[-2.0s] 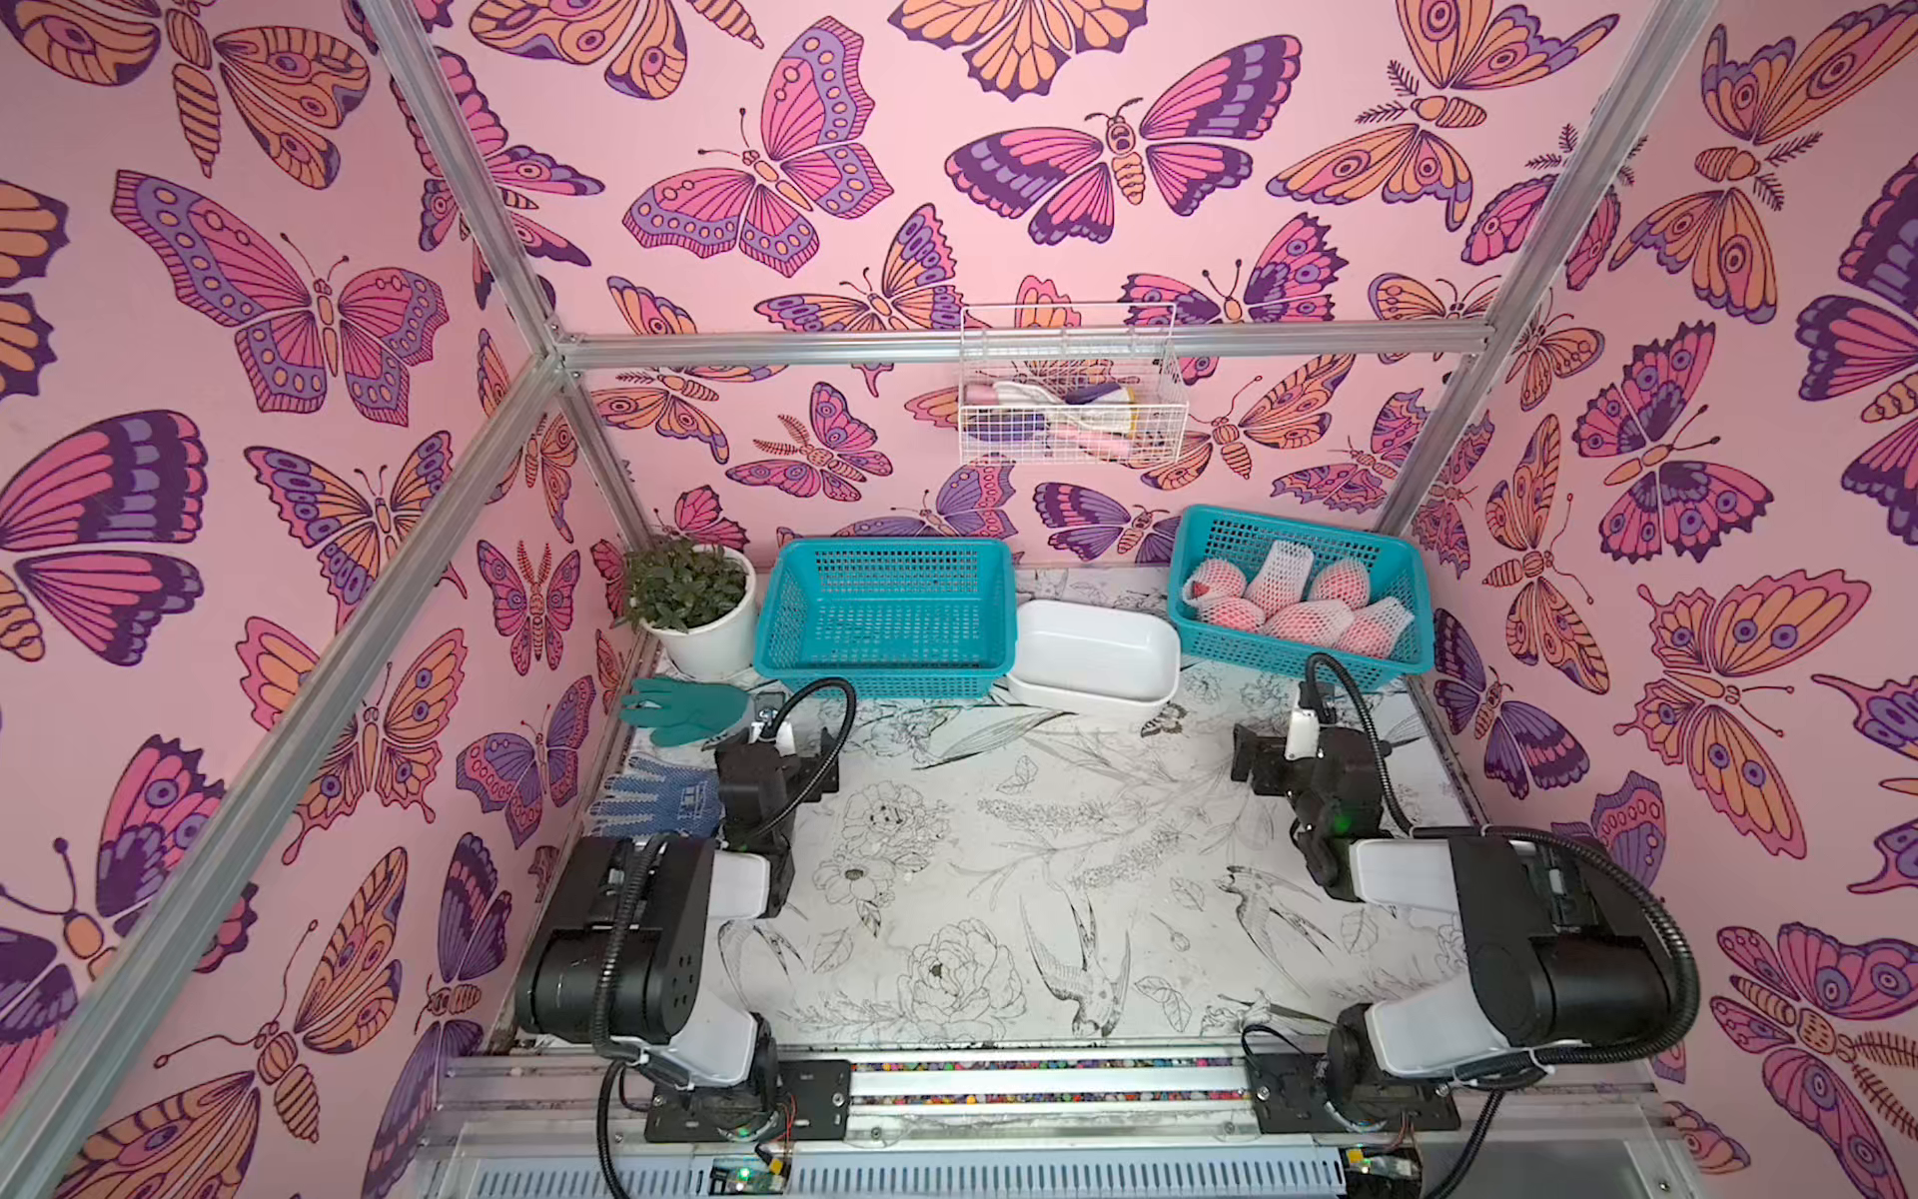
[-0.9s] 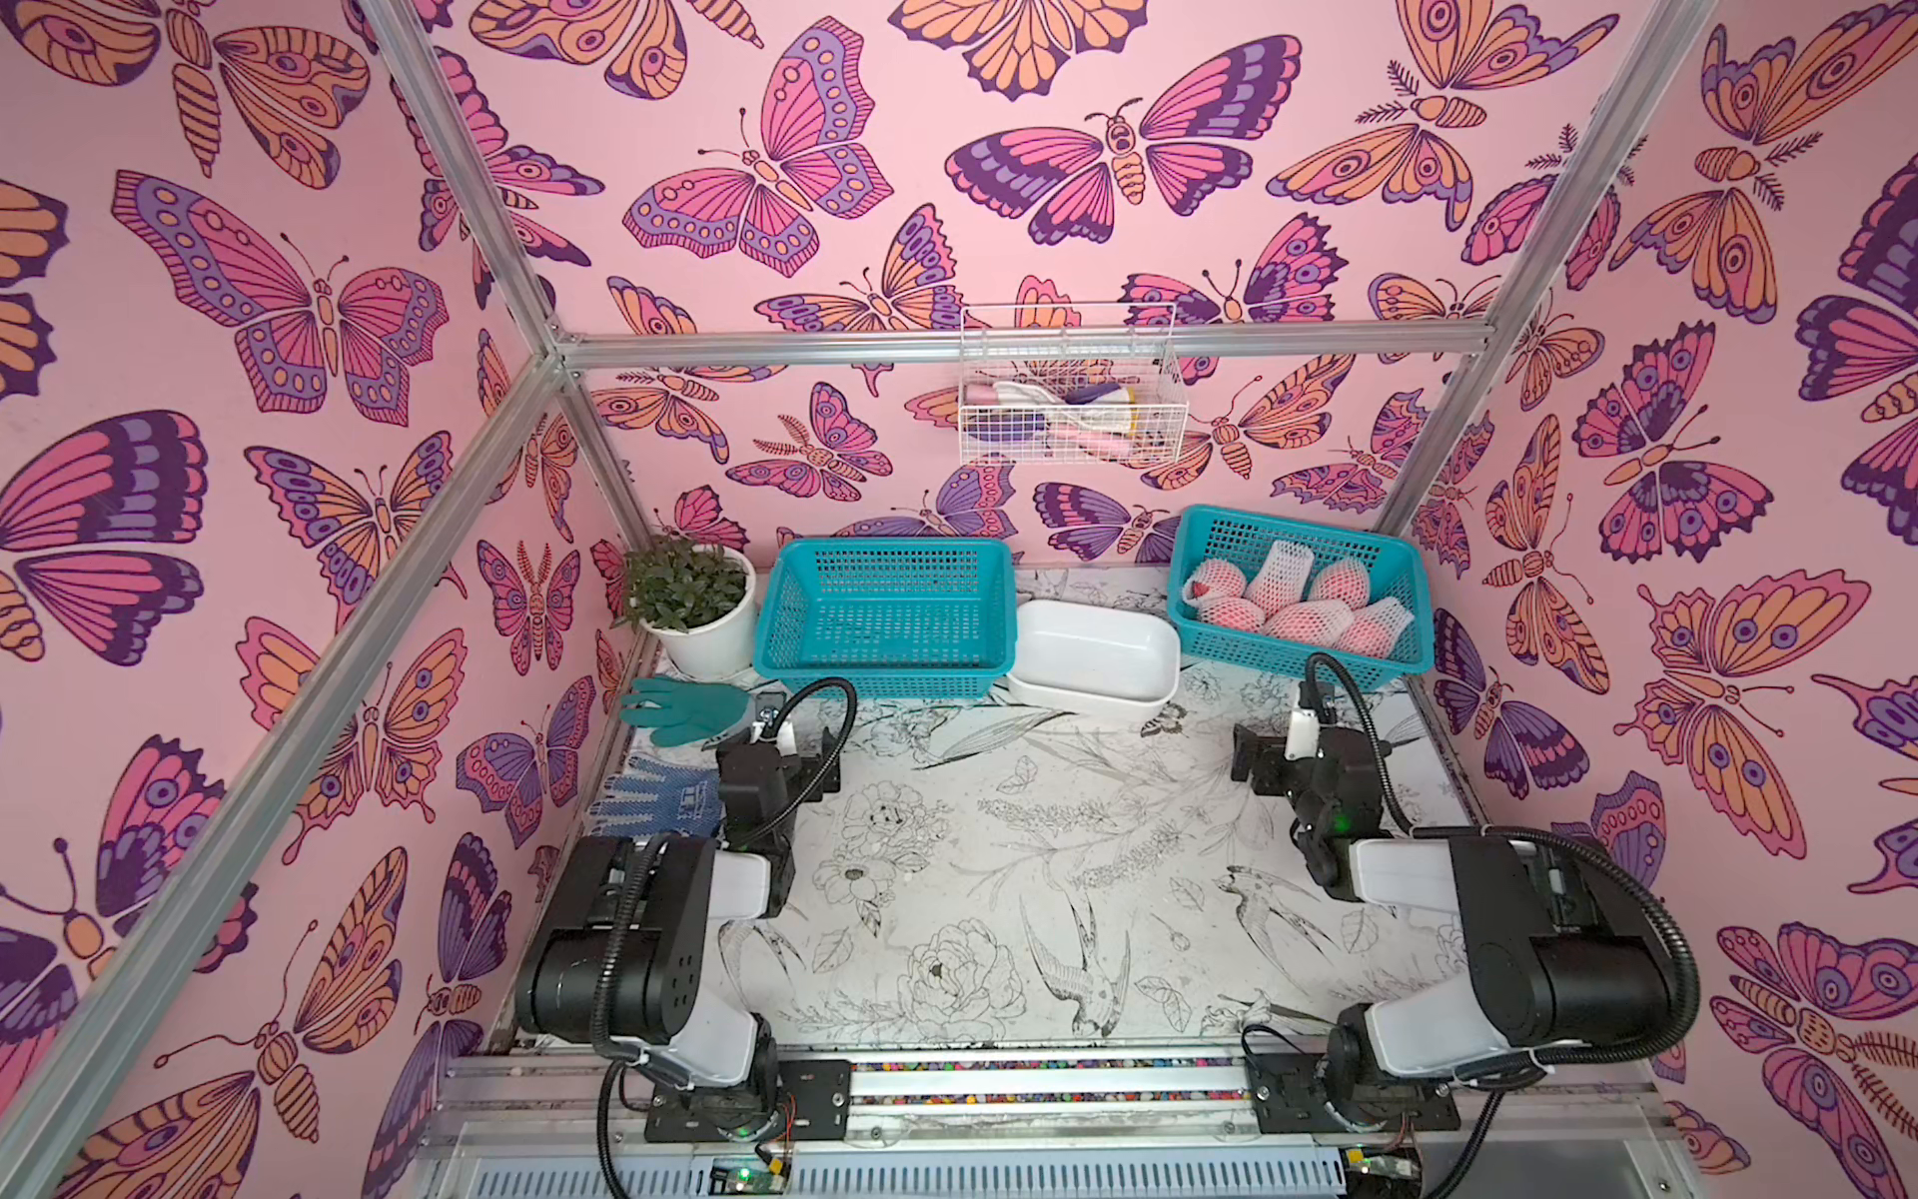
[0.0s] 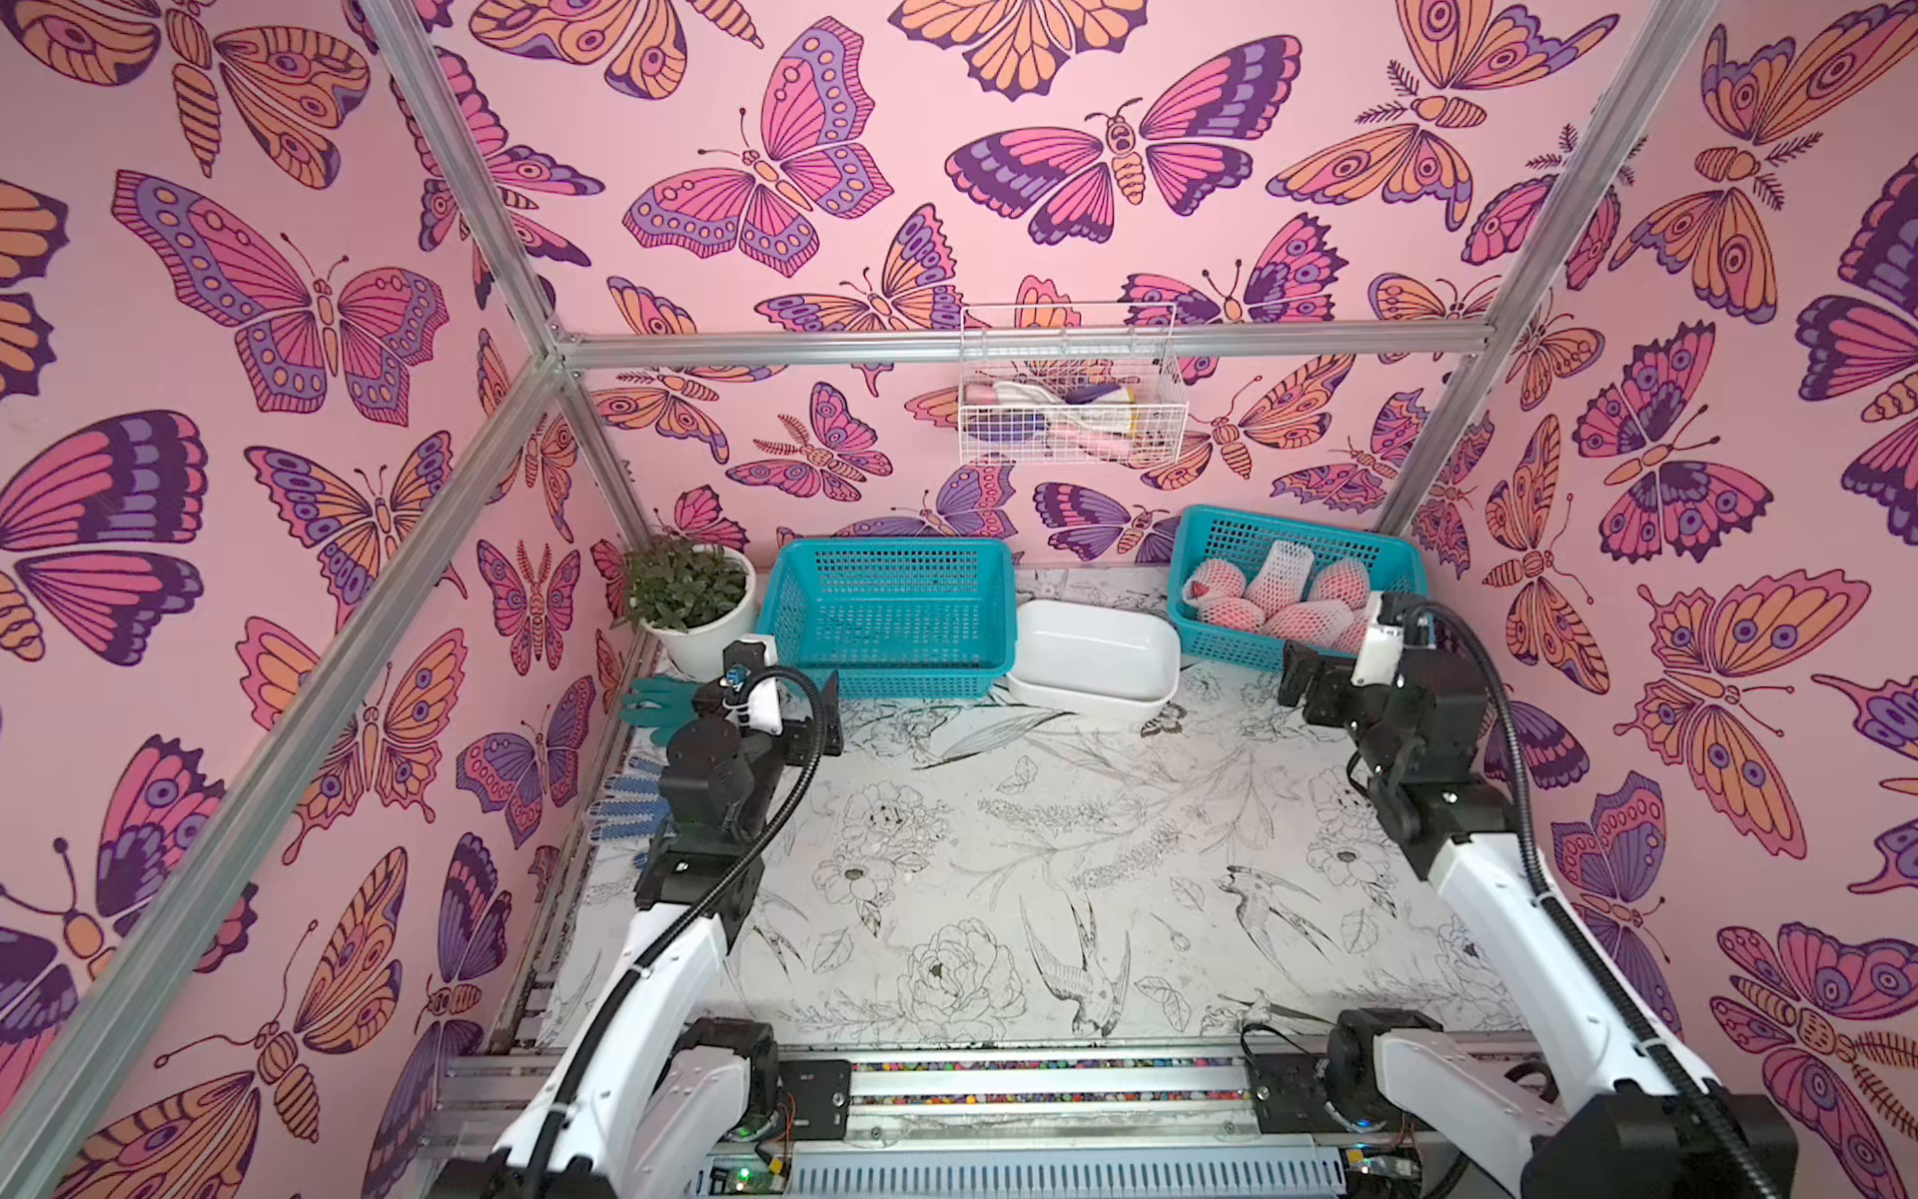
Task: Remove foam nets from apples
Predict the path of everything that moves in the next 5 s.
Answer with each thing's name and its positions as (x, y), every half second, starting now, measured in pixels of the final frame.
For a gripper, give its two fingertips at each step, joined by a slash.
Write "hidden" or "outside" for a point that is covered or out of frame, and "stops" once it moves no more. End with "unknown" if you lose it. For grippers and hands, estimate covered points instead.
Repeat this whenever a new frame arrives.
robot's left gripper: (748, 668)/(833, 675) (847, 704)/(921, 722) (895, 688)/(963, 711) (908, 685)/(973, 709) (911, 688)/(976, 712) (912, 683)/(977, 708) stops
robot's right gripper: (1288, 645)/(1370, 654) (1275, 572)/(1350, 586) (1263, 579)/(1331, 587) (1253, 595)/(1311, 600) (1266, 625)/(1321, 628) (1271, 613)/(1333, 613) (1250, 597)/(1309, 600) (1256, 601)/(1304, 604) (1262, 601)/(1296, 603) (1271, 572)/(1305, 574) (1278, 571)/(1311, 573)

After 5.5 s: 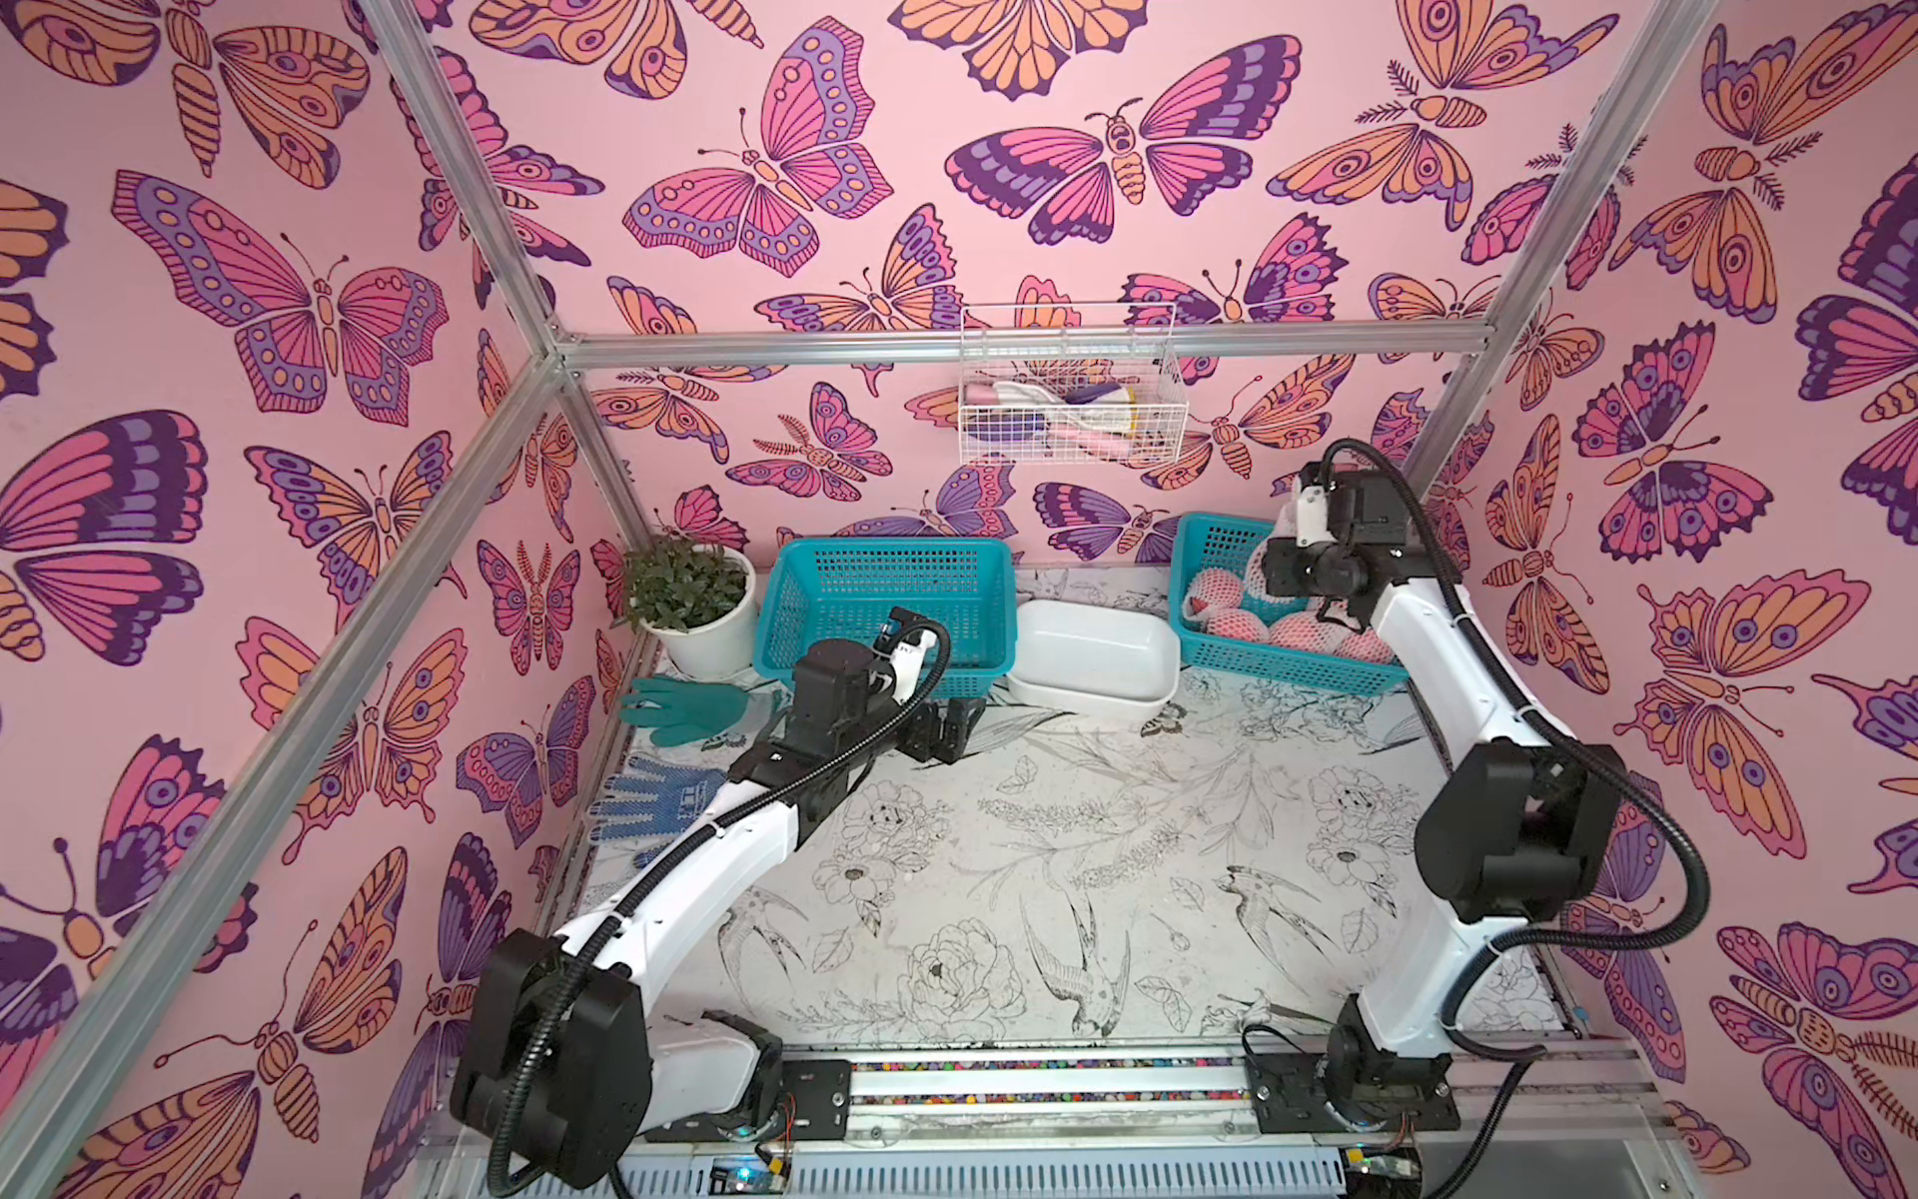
red apple: (1271, 579) (1153, 694) (1084, 770) (1067, 797) stops
white foam net: (1274, 567) (1158, 680) (1090, 754) (1073, 779) (1076, 779) (1076, 779) (1075, 778) (1070, 772) (1071, 765) (1076, 751) (1081, 737)
robot's left gripper: (917, 676)/(982, 703) (903, 695)/(971, 715) (905, 724)/(974, 742) (951, 752)/(1014, 775) (993, 750)/(1051, 776) (1019, 749)/(1070, 773) (1045, 747)/(1072, 760) (1067, 755)/(1071, 758) stops
robot's right gripper: (1263, 563)/(1300, 563) (1150, 695)/(1183, 681) (1071, 776)/(1096, 756) (1062, 801)/(1087, 778) (1055, 817)/(1092, 781) (1057, 810)/(1096, 772) (1064, 805)/(1104, 770) (1058, 794)/(1096, 758) (1060, 783)/(1088, 759) (1064, 778)/(1076, 767) (1069, 763)/(1074, 759)

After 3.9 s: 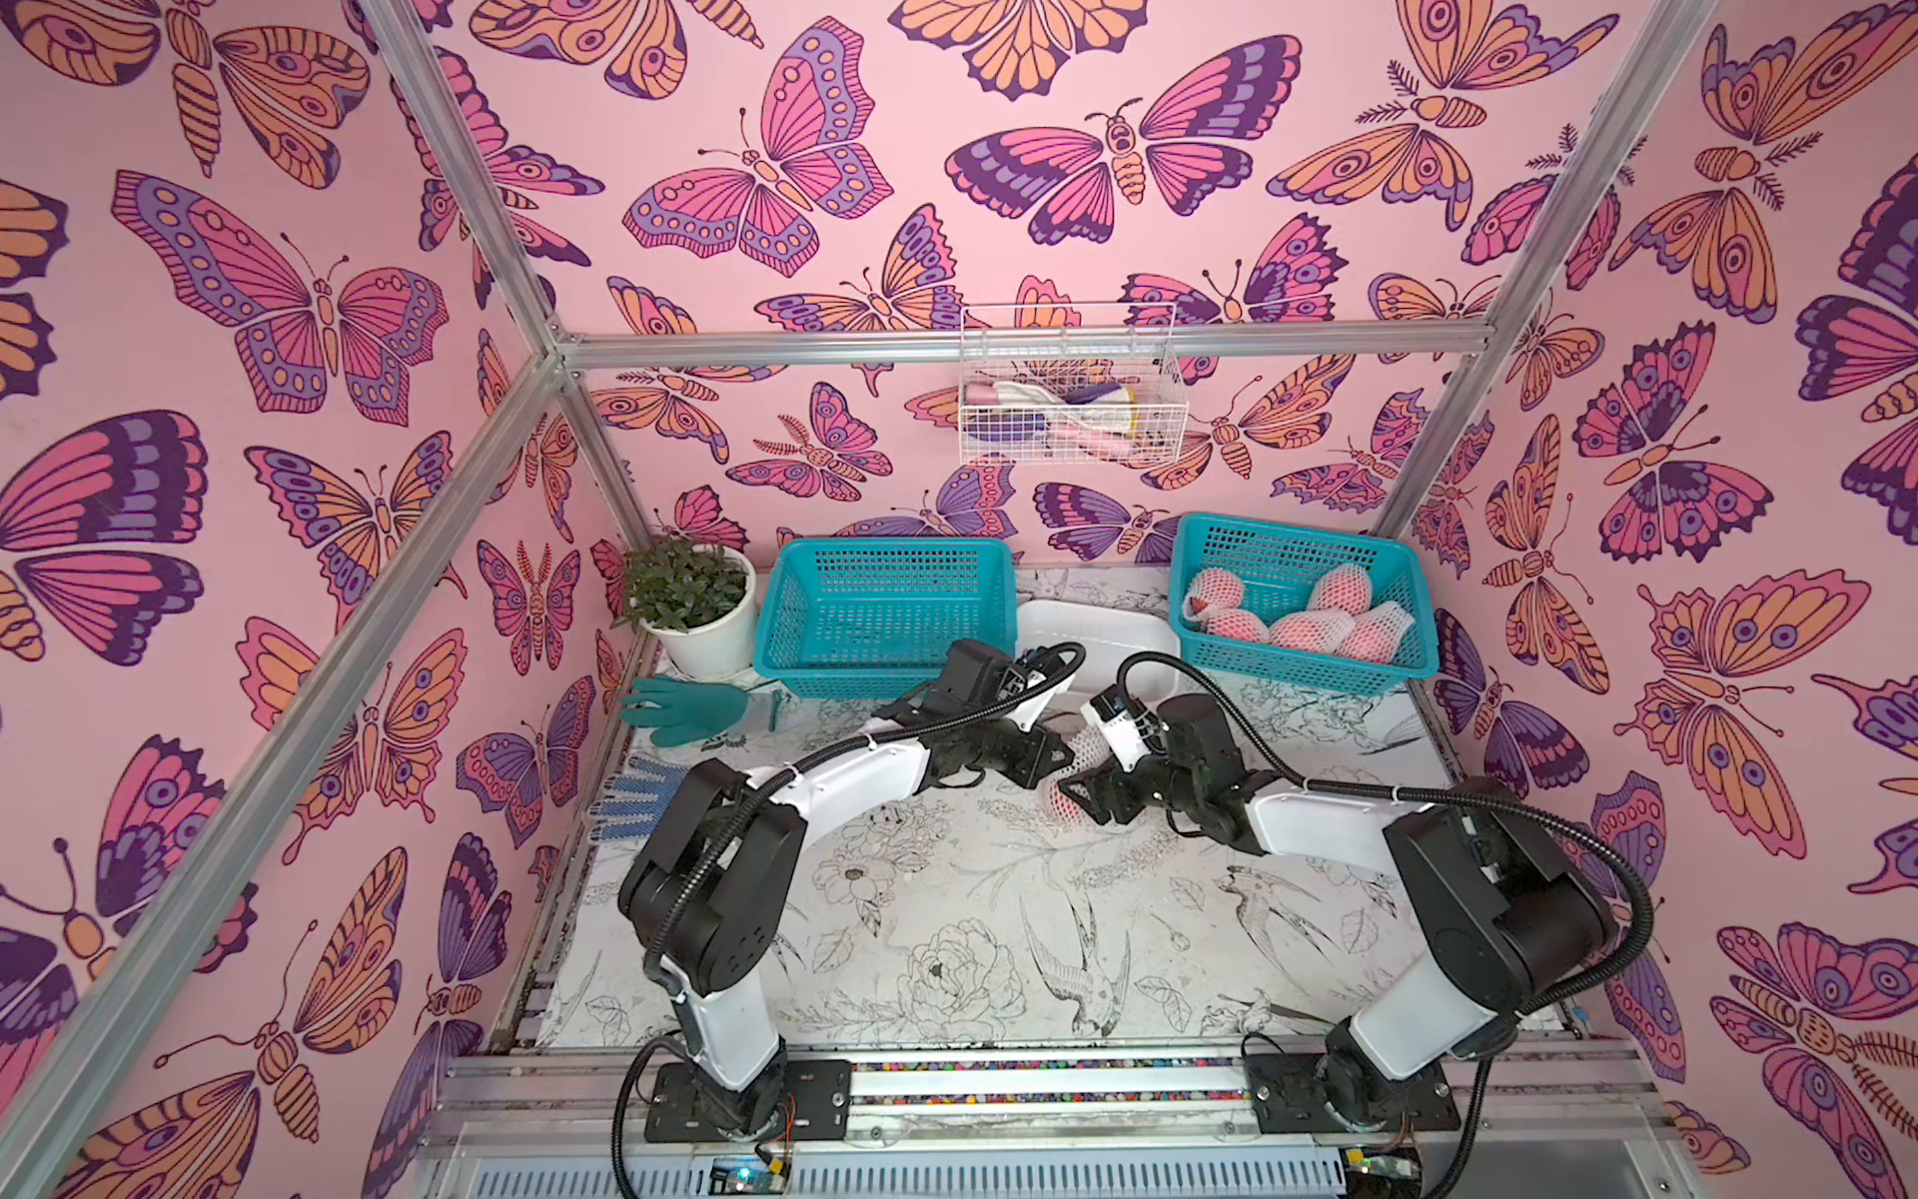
white foam net: (1070, 767) (1075, 753) (1080, 739) (1085, 725) (1076, 690) (1068, 655) (1062, 628) (1069, 636) (1074, 643) stops
robot's left gripper: (1071, 758)/(1073, 759) (1072, 758)/(1074, 759) (1069, 753)/(1071, 754) (1045, 720)/(1084, 743) (1003, 676)/(1066, 713) (970, 728)/(1029, 757) (954, 747)/(1013, 775) (948, 755)/(1006, 783) (940, 753)/(1001, 784) (955, 758)/(1017, 795) (1031, 773)/(1082, 824)
robot's right gripper: (1059, 786)/(1091, 759) (1063, 780)/(1077, 767) (1068, 765)/(1074, 760) (1082, 742)/(1083, 741) (1131, 707)/(1133, 705) (1123, 632)/(1127, 630) (1110, 636)/(1115, 631) (1094, 655)/(1117, 635) (1077, 676)/(1109, 648) (1083, 648)/(1124, 617) (1215, 686)/(1286, 669)

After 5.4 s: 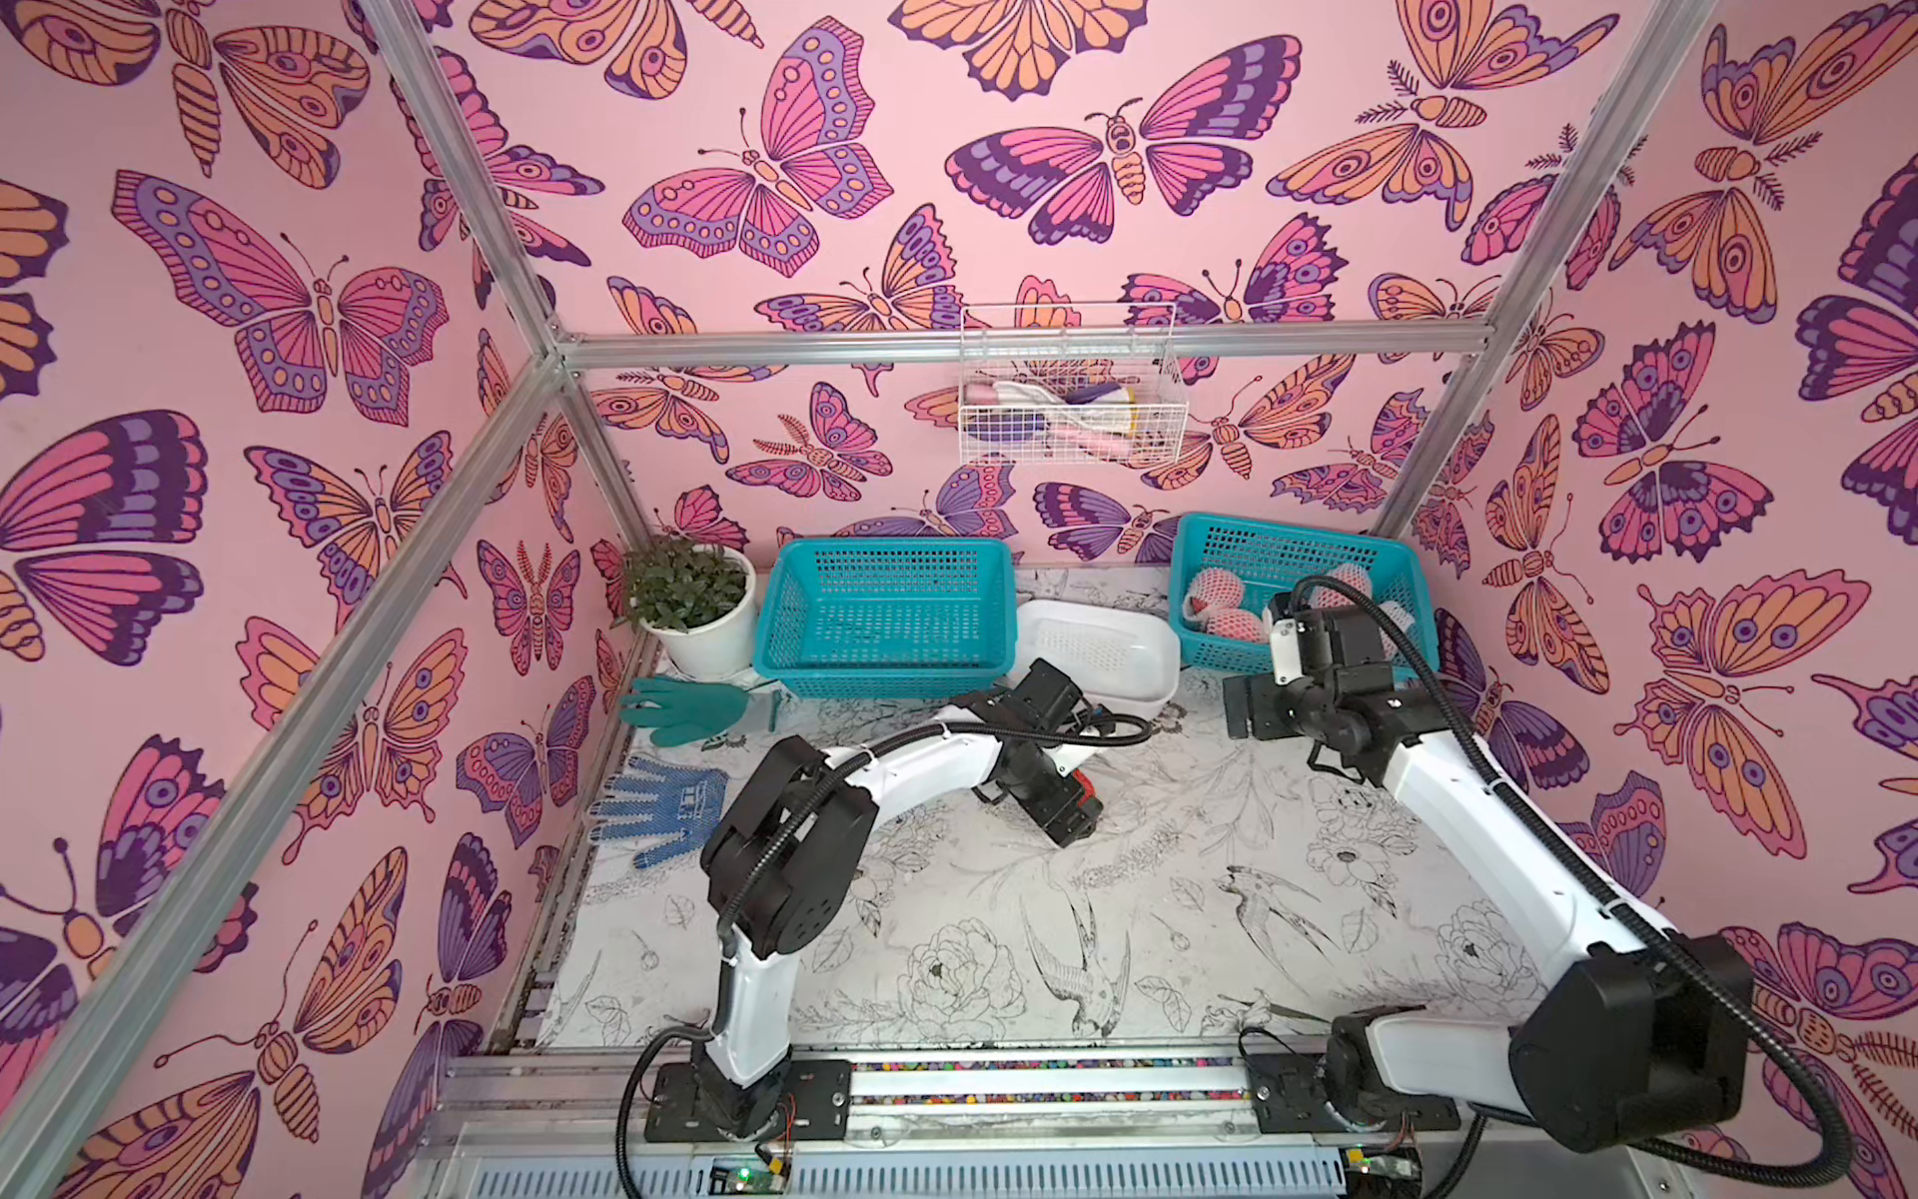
red apple: (1070, 797) (1070, 797) (1072, 770) (999, 639) hidden hidden (938, 647) stops
robot's left gripper: (1044, 786)/(1090, 833) (1054, 794)/(1089, 828) (1057, 791)/(1084, 817) (992, 632)/(1024, 649) (937, 634)/(967, 641) (926, 654)/(956, 661) (918, 645)/(968, 654) (906, 606)/(969, 617) (893, 641)/(961, 657) (903, 683)/(969, 701) (917, 680)/(981, 697)
robot's right gripper: (1226, 699)/(1304, 691) (1206, 710)/(1280, 704) (1199, 711)/(1270, 706) (1171, 716)/(1238, 707) (1159, 686)/(1226, 677) (1149, 680)/(1214, 672) (1156, 664)/(1224, 655) (1184, 659)/(1256, 652) (1229, 620)/(1307, 616) (1211, 597)/(1269, 589) (1194, 595)/(1249, 589)

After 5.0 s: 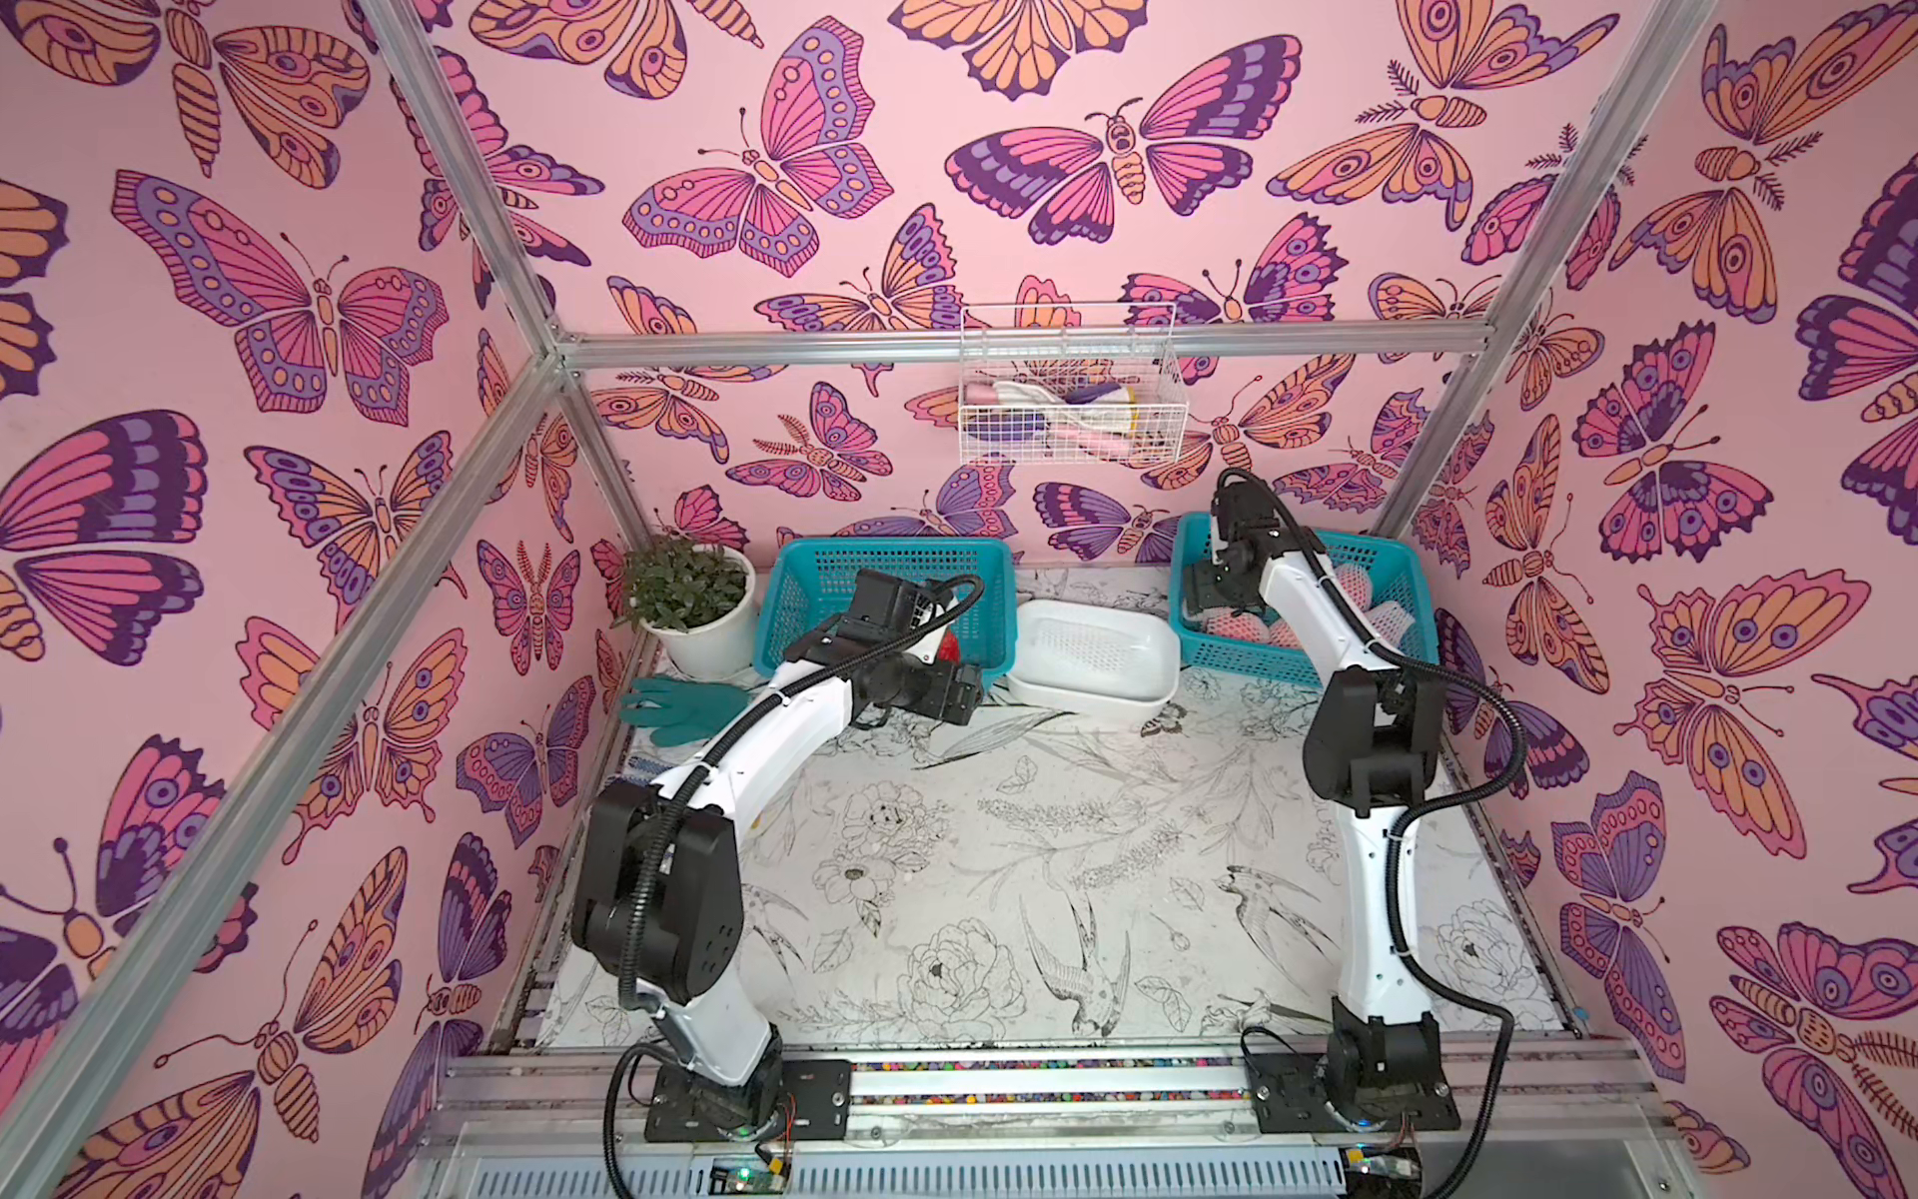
robot's right gripper: (1194, 595)/(1249, 589) (1199, 600)/(1238, 596) (1212, 605)/(1232, 603) (1220, 600)/(1221, 600) (1222, 581)/(1223, 581) (1221, 589)/(1222, 589) (1213, 606)/(1231, 605) (1206, 587)/(1237, 586) (1213, 588)/(1222, 588) (1223, 584)/(1224, 584) (1231, 554)/(1232, 554)

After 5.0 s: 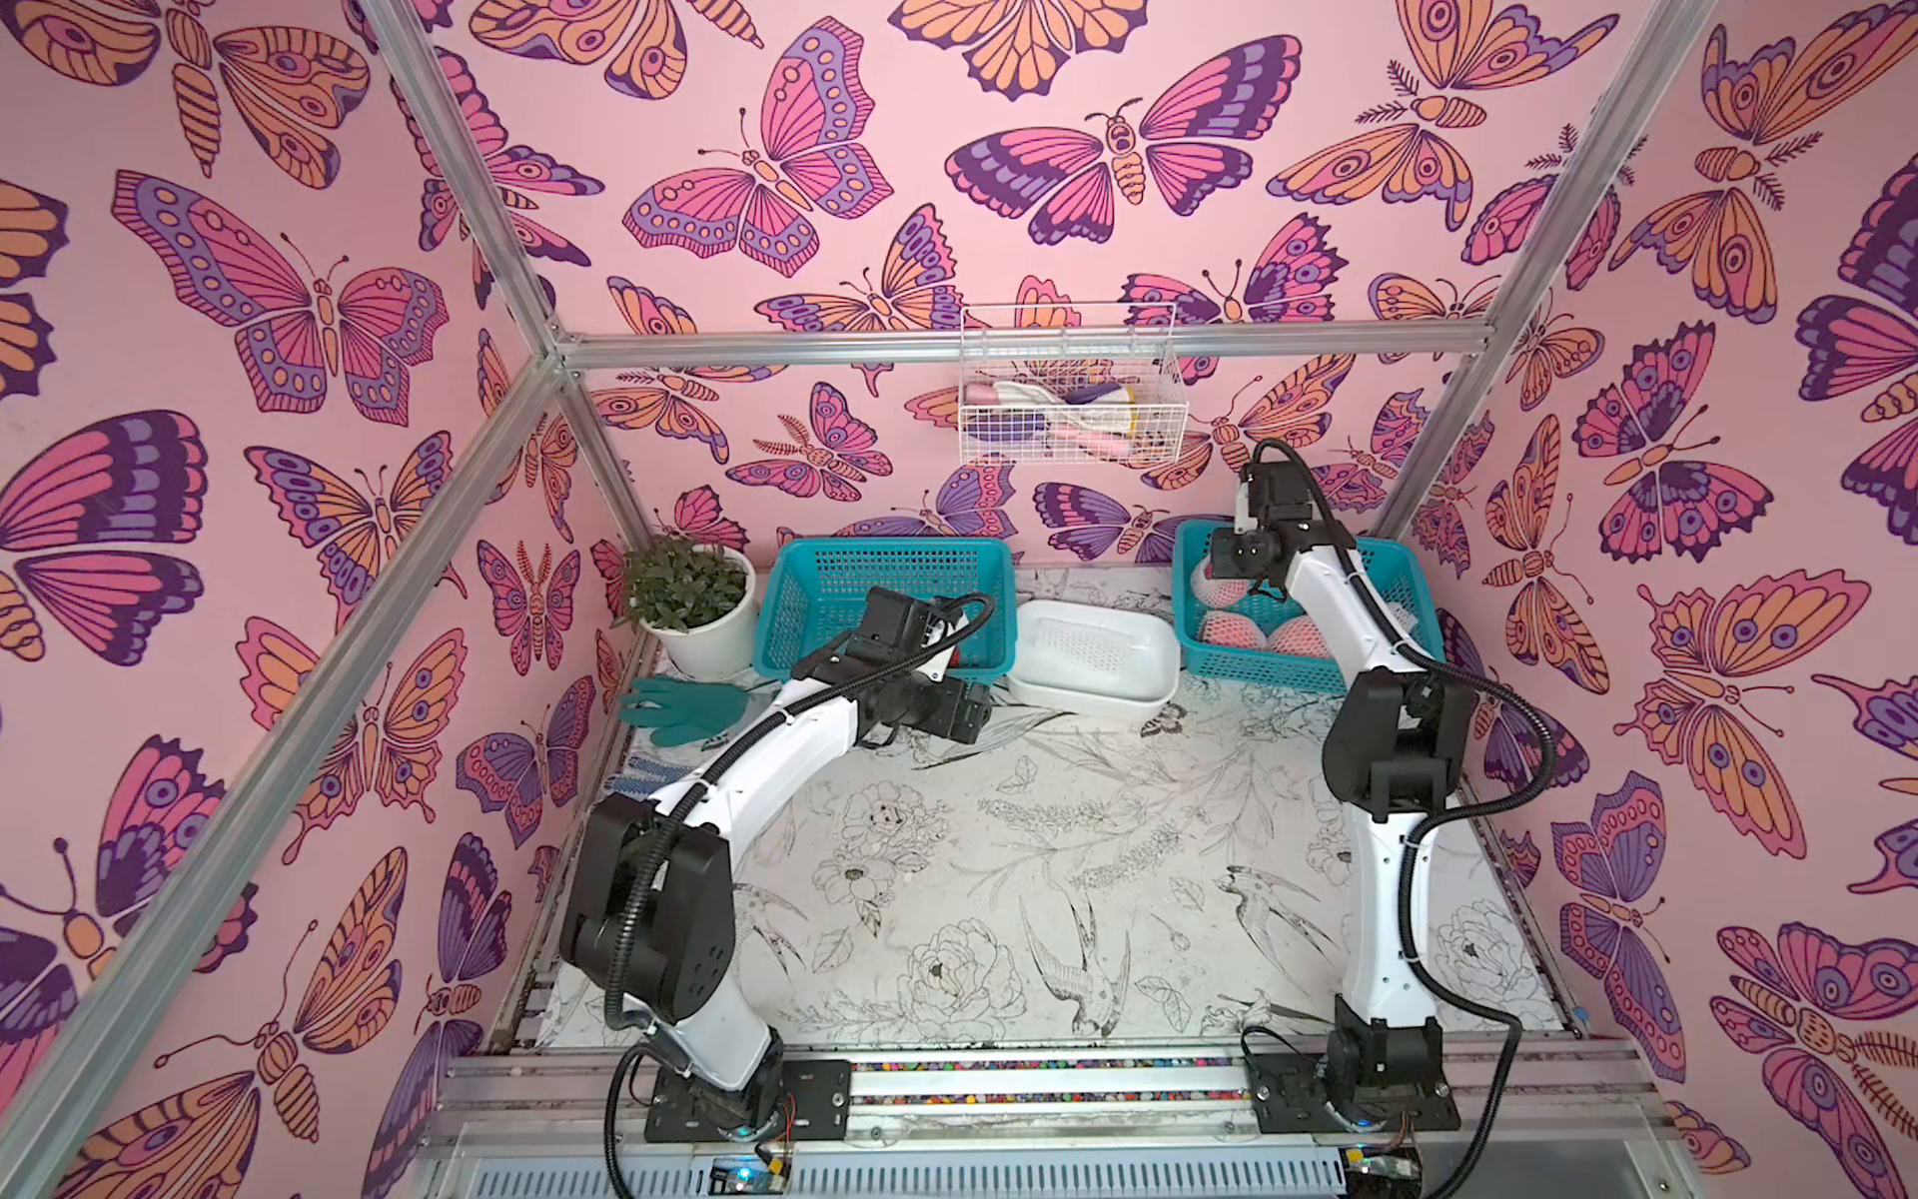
red apple: (1220, 582) (1226, 588) (1221, 594) (1208, 620) (1163, 725) (1136, 803) (1146, 796) (1148, 797) (1148, 797) (1148, 797) (1131, 795)
white foam net: (1220, 579) (1223, 585) (1218, 591) (1205, 617) (1160, 722) (1133, 800) (1143, 793) (1145, 791) (1145, 791) (1145, 789) (1126, 786)
robot's left gripper: (925, 696)/(988, 714) (927, 698)/(990, 716) (935, 700)/(998, 722) (945, 713)/(1009, 741) (961, 757)/(1023, 796) (984, 786)/(1044, 831) (1039, 770)/(1095, 813) (1091, 755)/(1143, 794) (1114, 769)/(1149, 792) (1138, 771)/(1140, 772) (1104, 755)/(1106, 756)
robot's right gripper: (1231, 554)/(1232, 554) (1238, 562)/(1238, 562) (1250, 553)/(1251, 553) (1230, 580)/(1231, 580) (1189, 683)/(1189, 683) (1152, 786)/(1152, 785) (1142, 793)/(1142, 793) (1153, 772)/(1154, 772) (1150, 769)/(1155, 768) (1155, 750)/(1186, 750) (1135, 792)/(1188, 785)

